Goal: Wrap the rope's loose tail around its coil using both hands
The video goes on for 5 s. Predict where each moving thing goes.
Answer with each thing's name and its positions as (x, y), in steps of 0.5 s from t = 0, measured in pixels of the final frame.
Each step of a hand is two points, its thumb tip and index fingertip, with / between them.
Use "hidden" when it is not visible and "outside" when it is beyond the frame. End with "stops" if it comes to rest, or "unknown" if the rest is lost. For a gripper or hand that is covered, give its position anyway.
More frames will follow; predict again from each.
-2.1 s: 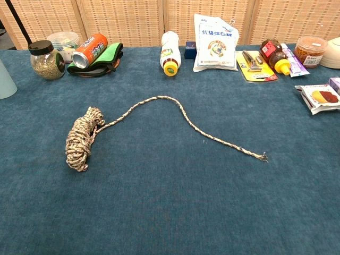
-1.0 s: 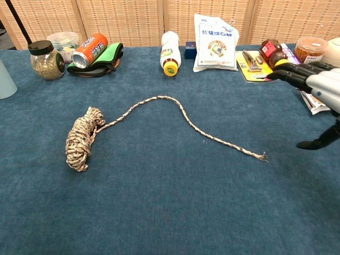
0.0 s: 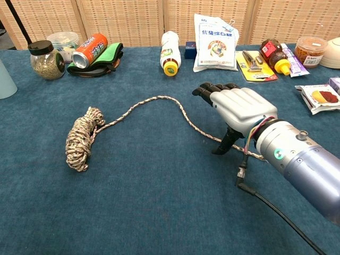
right robot hand: (214, 152)/(193, 94) (226, 141)/(208, 86) (231, 138)/(218, 98) (230, 140)/(222, 116) (231, 140)/(225, 125) (232, 140)/(226, 130) (231, 136)/(228, 131) (231, 137)/(227, 131) (233, 133)/(230, 127) (244, 121)/(242, 116) (255, 112)/(253, 107)

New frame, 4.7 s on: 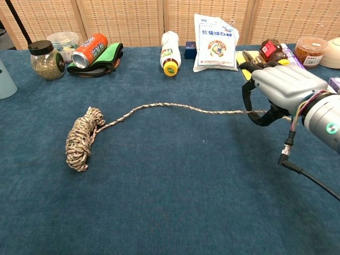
coiled beige braided rope: (83, 137) (83, 137) (83, 137) (81, 135) (75, 123) (76, 119) (78, 121) (73, 122) (77, 115) (96, 101) (114, 97)
left robot hand: outside outside (88, 144)/(104, 82) (89, 155)/(104, 97) (60, 139)/(74, 84) (57, 137)/(71, 84) (64, 144)/(78, 94) (63, 138)/(70, 104) (69, 127)/(71, 103) (89, 113)/(92, 89) (106, 108)/(111, 84)
right robot hand: (251, 115)/(249, 110) (257, 109)/(256, 104) (262, 104)/(261, 99) (262, 100)/(261, 95) (262, 98)/(261, 93) (265, 96)/(264, 91) (268, 92)/(267, 87) (266, 93)/(265, 88) (260, 89)/(259, 84) (244, 60)/(242, 54) (231, 30)/(229, 23)

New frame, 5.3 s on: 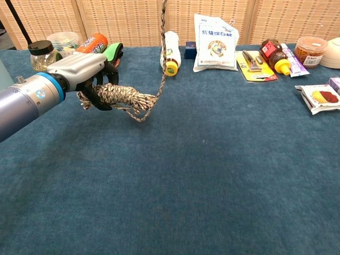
coiled beige braided rope: (120, 97) (130, 96) (142, 108) (138, 113) (139, 116) (148, 109) (165, 71) (173, 37) (180, 33) (185, 39) (186, 63)
left robot hand: (110, 108)/(115, 85) (121, 106)/(126, 83) (131, 118)/(138, 96) (126, 122)/(136, 100) (126, 126)/(138, 102) (136, 123)/(147, 95) (156, 91)/(159, 58) (166, 57)/(162, 25) (172, 50)/(170, 20) (178, 54)/(177, 27) (178, 76)/(181, 52)
right robot hand: outside outside outside outside outside outside (222, 49)/(222, 43) (221, 75)/(220, 70) (215, 86)/(214, 81) (206, 93)/(203, 87) (179, 53)/(178, 45)

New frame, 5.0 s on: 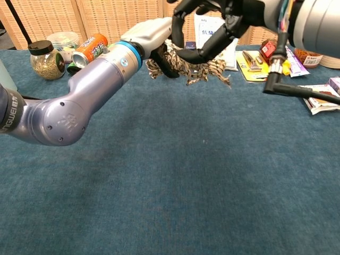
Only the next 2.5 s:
coiled beige braided rope: (186, 63) (190, 81) (187, 92) (185, 84) (187, 63) (184, 45)
left robot hand: (178, 76)/(181, 52) (179, 93)/(186, 69) (175, 103)/(184, 78) (173, 97)/(179, 70) (177, 79)/(177, 49) (176, 62)/(173, 31)
right robot hand: (179, 53)/(178, 45) (163, 30)/(162, 23) (183, 18)/(183, 11) (200, 37)/(201, 32) (202, 77)/(200, 71) (200, 102)/(195, 96)

